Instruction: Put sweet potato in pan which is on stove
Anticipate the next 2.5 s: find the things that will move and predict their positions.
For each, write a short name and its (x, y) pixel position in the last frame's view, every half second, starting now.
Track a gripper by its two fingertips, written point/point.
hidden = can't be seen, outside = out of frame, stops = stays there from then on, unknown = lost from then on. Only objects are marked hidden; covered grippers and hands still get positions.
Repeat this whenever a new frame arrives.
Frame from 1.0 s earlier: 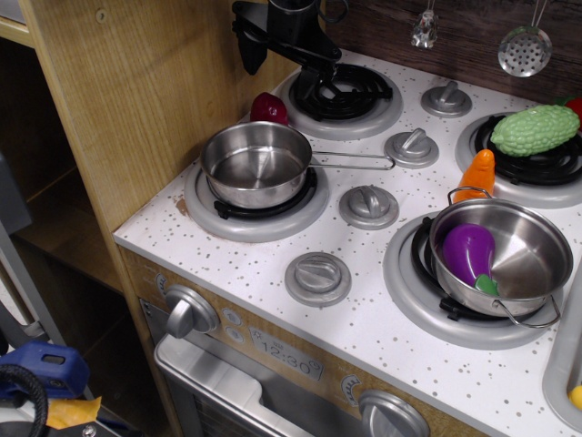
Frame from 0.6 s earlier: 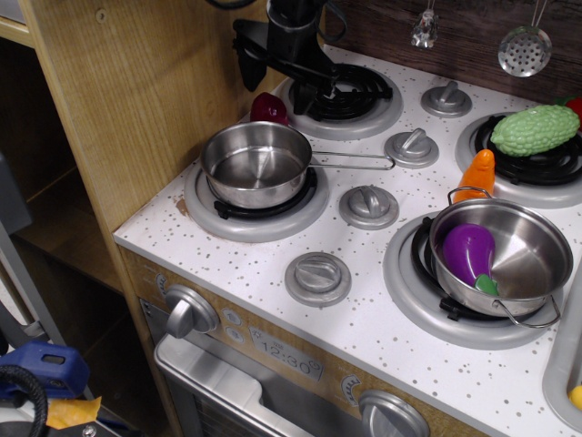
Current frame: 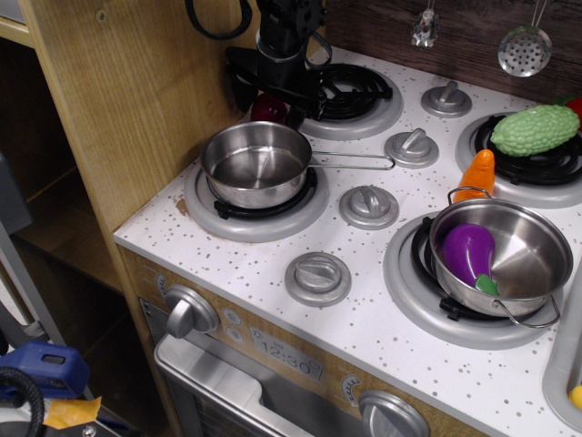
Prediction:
dark red toy sweet potato: (269, 110) (269, 110) (269, 103) (266, 86) (259, 75) (256, 110)
black robot gripper: (243, 111)/(291, 132) (242, 123)/(287, 141) (245, 109)/(286, 127) (242, 81)/(288, 104) (231, 73)/(282, 97) (226, 109)/(280, 130)

